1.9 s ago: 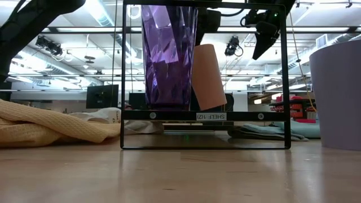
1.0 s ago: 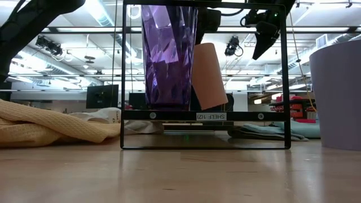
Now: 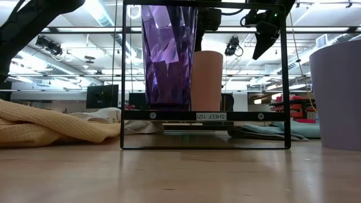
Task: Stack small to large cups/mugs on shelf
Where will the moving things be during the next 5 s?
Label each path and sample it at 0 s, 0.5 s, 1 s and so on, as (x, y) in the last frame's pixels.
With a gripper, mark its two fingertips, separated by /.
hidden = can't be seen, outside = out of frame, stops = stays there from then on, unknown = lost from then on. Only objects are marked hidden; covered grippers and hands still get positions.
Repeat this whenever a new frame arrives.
robot's left gripper: (196, 65)/(196, 63) (196, 65)/(197, 63) (198, 66)/(200, 62) (202, 63)/(205, 58) (202, 58)/(205, 50) outside outside outside outside outside (116, 20)/(115, 16)
robot's right gripper: (253, 58)/(254, 59) (253, 58)/(254, 59) (253, 58)/(254, 59) (253, 58)/(254, 59) (253, 58)/(254, 59) (251, 55)/(252, 56) (258, 42)/(259, 44) (252, 38)/(254, 41) (246, 40)/(249, 43) (246, 36)/(248, 41) (254, 17)/(254, 25)

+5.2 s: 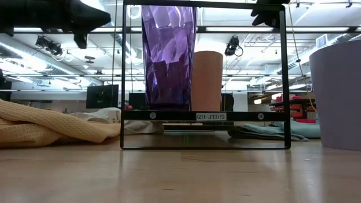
robot's left gripper: (111, 19)/(110, 16) (93, 21)/(93, 19) (91, 34)/(90, 33) (91, 33)/(91, 33) (91, 44)/(91, 44) stops
robot's right gripper: (252, 16)/(254, 24) (248, 17)/(250, 25) (247, 17)/(250, 25) (249, 10)/(251, 20) (257, 13)/(259, 23) (321, 18)/(312, 31) (344, 46)/(327, 60) (341, 55)/(324, 68) (334, 52)/(319, 66) (335, 52)/(319, 65) (302, 48)/(293, 61)

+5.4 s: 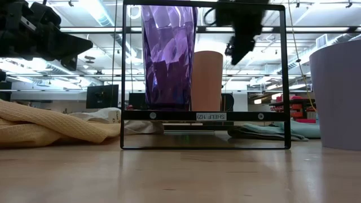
peach plastic cup: (206, 82) (206, 82) (206, 82) (208, 81) (212, 79) (238, 81) (261, 98) (266, 107) (271, 108) stops
robot's right gripper: (234, 57)/(234, 64) (221, 45)/(223, 51) (213, 55)/(218, 61) (211, 65)/(215, 70) (217, 67)/(217, 67) (245, 63)/(245, 63) (259, 81)/(259, 81) (270, 93)/(270, 93) (278, 93)/(278, 93) (274, 92)/(278, 92) (275, 91)/(280, 90)

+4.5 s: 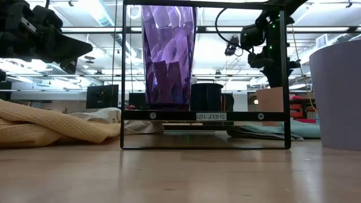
lavender plastic cup: (349, 95) (349, 95) (349, 95) (349, 95) (349, 95) (349, 95) (349, 95) (349, 95) (318, 71) (255, 63) (217, 60)
robot's right gripper: (274, 92)/(278, 92) (275, 91)/(280, 90) (277, 91)/(282, 91) (273, 78)/(278, 77) (271, 43)/(270, 48) (315, 19)/(303, 29) (333, 55)/(315, 63) (326, 68)/(320, 71) (309, 54)/(309, 54) (259, 51)/(259, 51) (230, 49)/(230, 49)

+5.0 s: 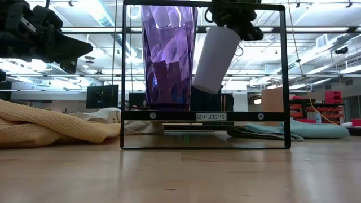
lavender plastic cup: (215, 60) (215, 66) (215, 72) (219, 76) (222, 80) (218, 82) stops
robot's right gripper: (231, 49)/(231, 49) (227, 55)/(227, 55) (231, 59)/(231, 59) (234, 63)/(234, 63) (236, 65)/(236, 65) (229, 62)/(231, 64) (229, 63)/(230, 64) (229, 62)/(230, 64) (228, 62)/(230, 63) (226, 62)/(228, 64) (225, 62)/(229, 64)

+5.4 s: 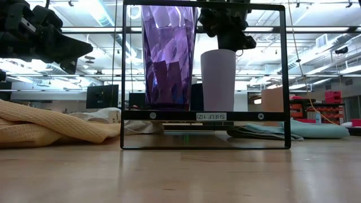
peach plastic cup: (275, 109) (275, 109) (275, 109) (275, 109) (273, 108) (276, 107) (292, 106) (297, 107) stops
robot's right gripper: (223, 59)/(226, 62) (244, 53)/(246, 54) (259, 75)/(262, 75) (258, 81)/(261, 81) (259, 91)/(262, 91) (259, 91)/(262, 92) (262, 89)/(265, 89) (272, 82)/(276, 82) (278, 79)/(284, 79) (284, 94)/(290, 93) (284, 88)/(284, 88)

